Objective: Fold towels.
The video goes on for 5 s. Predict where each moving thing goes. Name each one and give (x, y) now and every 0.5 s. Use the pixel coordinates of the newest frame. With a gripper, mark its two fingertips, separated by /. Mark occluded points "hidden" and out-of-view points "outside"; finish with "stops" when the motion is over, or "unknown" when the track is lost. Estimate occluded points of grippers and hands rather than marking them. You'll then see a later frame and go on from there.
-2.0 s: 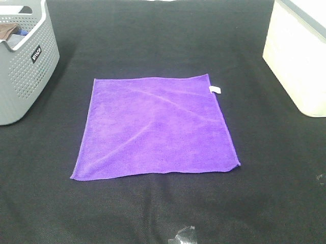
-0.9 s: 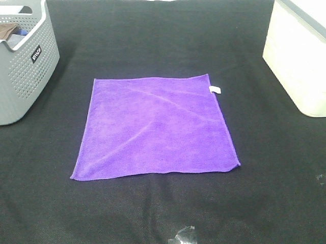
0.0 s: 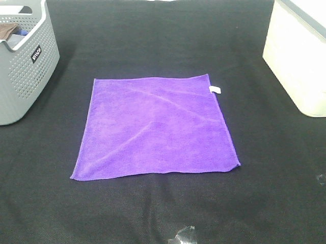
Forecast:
left gripper: outside outside outside outside outside (30, 130)/(3, 144) (53, 127)/(20, 141) (69, 137)/(35, 153) (74, 147)/(40, 162) (93, 146)/(56, 159) (94, 146)/(58, 159)
right gripper: outside outside outside outside outside (247, 132)/(290, 142) (231, 124)/(271, 139) (221, 138)/(257, 153) (216, 133)/(251, 148) (217, 148)/(252, 161) (220, 144)/(255, 155)

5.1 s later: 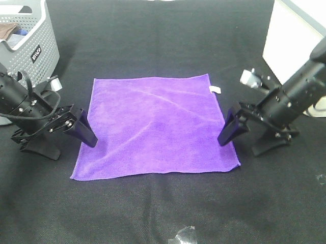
purple towel: (155, 127) (155, 127) (155, 127) (154, 127) (156, 127) (155, 123) (151, 116) (148, 108) (150, 90) (153, 91) (153, 96)
left gripper: (94, 146)/(58, 159) (94, 146)/(57, 159) (100, 148)/(64, 160) (115, 151)/(80, 161) (121, 157)/(96, 161) (112, 151)/(97, 151) (98, 135)/(88, 134) (86, 118)/(80, 116) (94, 89)/(89, 88) (108, 76)/(103, 75) (114, 83)/(109, 82)
right gripper: (221, 144)/(255, 155) (222, 145)/(256, 155) (215, 146)/(247, 156) (198, 145)/(228, 154) (192, 149)/(215, 153) (196, 144)/(211, 145) (199, 132)/(211, 131) (203, 117)/(210, 115) (201, 79)/(208, 77) (198, 74)/(203, 73) (196, 88)/(201, 86)

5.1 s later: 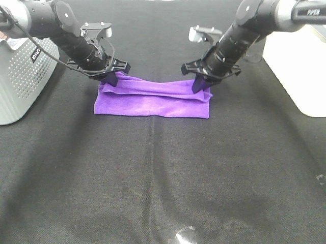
purple towel: (153, 98) (153, 99) (153, 99) (153, 99) (153, 99) (153, 99) (153, 99) (157, 99) (163, 96) (172, 91) (183, 98)
left gripper: (116, 85)/(111, 84) (107, 84)/(95, 84) (99, 80)/(76, 81) (94, 79)/(68, 84) (97, 88)/(73, 95) (110, 95)/(88, 102) (122, 95)/(99, 102) (125, 98)/(111, 100) (132, 91)/(126, 89) (157, 77)/(152, 76) (195, 93)/(188, 92)
right gripper: (195, 91)/(201, 89) (197, 90)/(208, 88) (201, 81)/(221, 80) (207, 79)/(231, 77) (209, 80)/(235, 78) (209, 80)/(235, 78) (209, 80)/(235, 78) (210, 71)/(237, 70) (214, 55)/(241, 54) (221, 26)/(251, 25) (228, 5)/(259, 5)

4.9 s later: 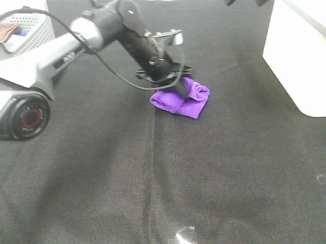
left gripper: (185, 96)/(181, 95) (225, 84)/(208, 84) (222, 79)/(202, 79) (221, 87)/(197, 88) (233, 94)/(207, 97) (205, 70)/(177, 72) outside outside outside outside outside
right gripper: (228, 5)/(259, 5) outside (235, 2)/(268, 3) (235, 2)/(268, 3) (234, 2)/(267, 4) outside outside outside outside outside outside

